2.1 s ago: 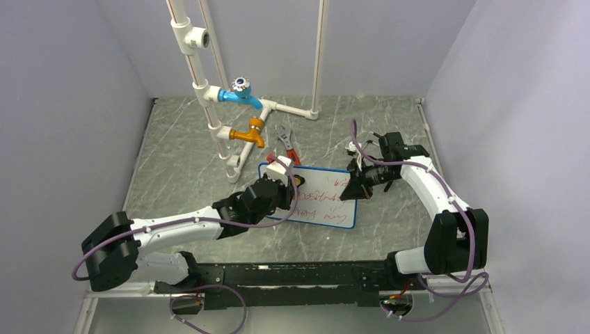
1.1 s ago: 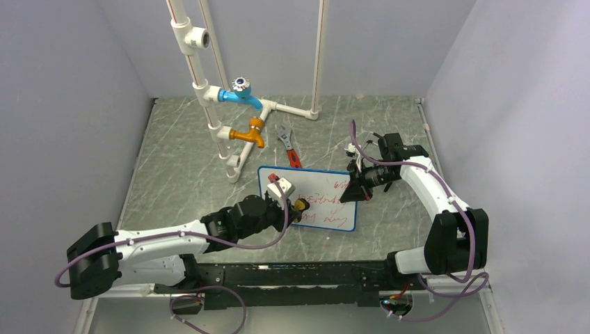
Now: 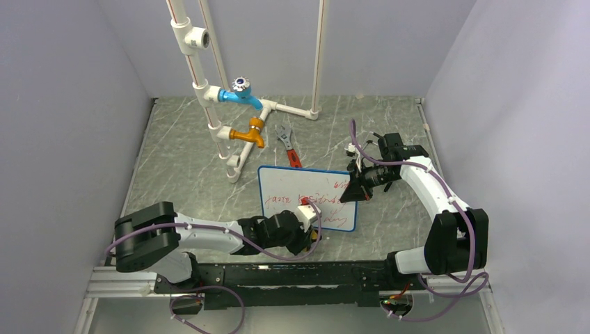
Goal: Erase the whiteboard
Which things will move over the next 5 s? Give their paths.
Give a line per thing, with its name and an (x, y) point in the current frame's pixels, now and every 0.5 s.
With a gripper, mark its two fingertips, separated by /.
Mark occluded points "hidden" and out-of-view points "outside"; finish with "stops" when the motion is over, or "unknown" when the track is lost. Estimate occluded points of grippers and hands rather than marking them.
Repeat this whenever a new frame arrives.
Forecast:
blue-framed whiteboard: (308, 198) (308, 198) (312, 196) (313, 198) (308, 205) (309, 206) (309, 204) (307, 201) (300, 194) stops
robot's left gripper: (307, 238)/(311, 242) (304, 231)/(315, 243) (271, 208)/(287, 224) (256, 192)/(271, 204) (272, 195)/(278, 207) (277, 198)/(279, 204) (278, 198)/(279, 204) (279, 200)/(279, 201) (270, 196)/(270, 196) (268, 193)/(269, 193) (269, 191)/(269, 191)
robot's right gripper: (340, 200)/(340, 199) (340, 200)/(340, 199) (345, 195)/(345, 195) (349, 196)/(349, 195) (343, 201)/(343, 200) (342, 199)/(342, 198) (344, 193)/(344, 193) (344, 191)/(344, 191) (343, 179)/(347, 171) (354, 175)/(360, 154) (326, 251)/(310, 227)

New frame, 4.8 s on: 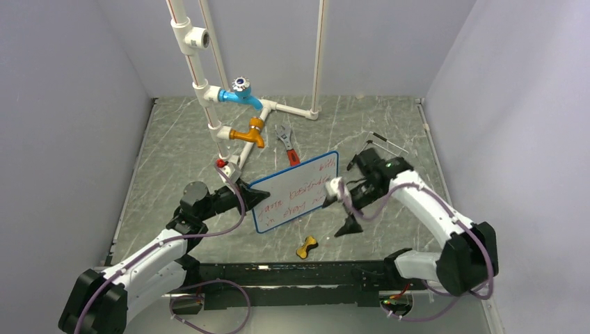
blue-framed whiteboard: (296, 192) (298, 189) (298, 189) (299, 192) (309, 201) (312, 203) (312, 201) (312, 199) stops
yellow and black eraser: (307, 247) (307, 247) (304, 249) (318, 211) (334, 181) (340, 170) (342, 167) (344, 165) (346, 163) (338, 171) (343, 164)
robot's left gripper: (268, 192)/(268, 192) (271, 190)/(272, 191) (271, 190)/(272, 191) (272, 194)/(272, 194) (285, 201)/(285, 201) stops
robot's right gripper: (334, 235)/(323, 208) (314, 253)/(300, 235) (310, 254)/(303, 244) (317, 223)/(317, 222) (347, 173)/(347, 173) (335, 177)/(335, 177) (336, 177)/(336, 176) (345, 169)/(346, 169) (344, 170)/(344, 169) (338, 175)/(338, 174) (346, 165)/(347, 165)

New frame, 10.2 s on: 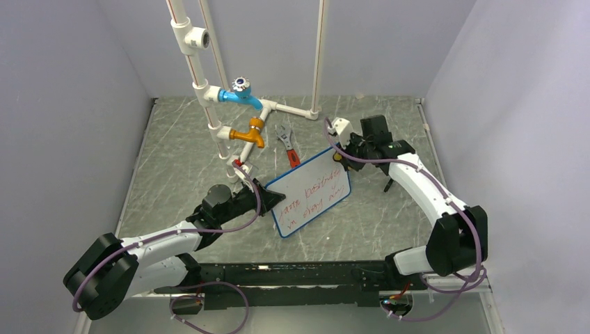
yellow and black eraser: (341, 159) (344, 167) (342, 164) (312, 185) (299, 196) (300, 198) (288, 220) (290, 213) (291, 221) (289, 217) (292, 209)
robot's left gripper: (284, 195)/(285, 195) (283, 195)/(284, 195) (284, 195)/(284, 196) (283, 194)/(284, 195) (284, 194)/(285, 194) (284, 193)/(285, 193) (286, 190)/(287, 190) (286, 186)/(287, 186) stops
robot's right gripper: (343, 161)/(343, 161) (346, 170)/(346, 169) (346, 165)/(346, 165) (316, 186)/(316, 185) (302, 198)/(302, 197) (303, 193)/(304, 192) (292, 213)/(292, 212) (297, 201)/(297, 200) (296, 212)/(296, 211) (297, 206)/(297, 205) (299, 196)/(299, 195)

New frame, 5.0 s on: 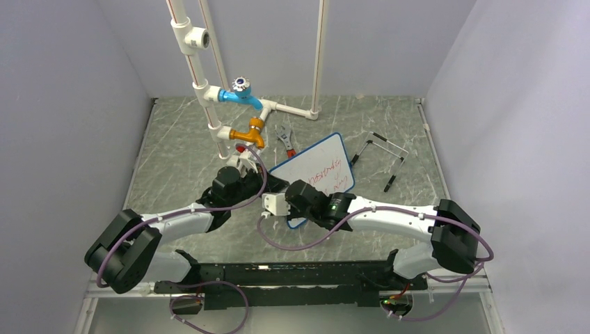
yellow and black eraser: (292, 209) (289, 223) (288, 219) (290, 215) (291, 218) (291, 223) (295, 212) (301, 194) stops
robot's right gripper: (298, 196)/(298, 195) (295, 211)/(295, 210) (295, 205)/(295, 204) (296, 198)/(296, 197) (296, 215)/(295, 215) (297, 212)/(297, 211) (306, 204)/(306, 204) (310, 185)/(310, 184) (298, 209)/(298, 208) (308, 190)/(308, 189) (307, 196)/(307, 195)

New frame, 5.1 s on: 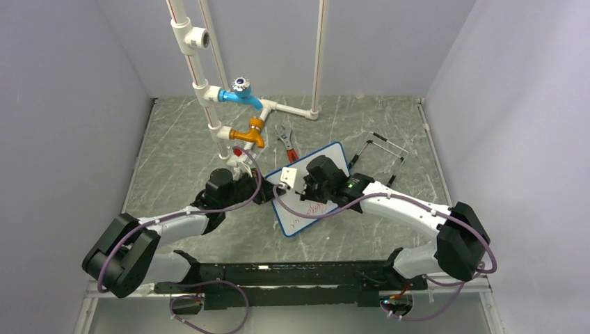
robot's right gripper: (310, 191)/(310, 190) (300, 206)/(300, 206) (309, 191)/(309, 190) (305, 202)/(305, 201) (310, 194)/(311, 194) (313, 190)/(313, 189) (307, 208)/(307, 208) (317, 184)/(317, 183) (310, 203)/(310, 202) (314, 195)/(315, 194) (318, 192)/(318, 191)

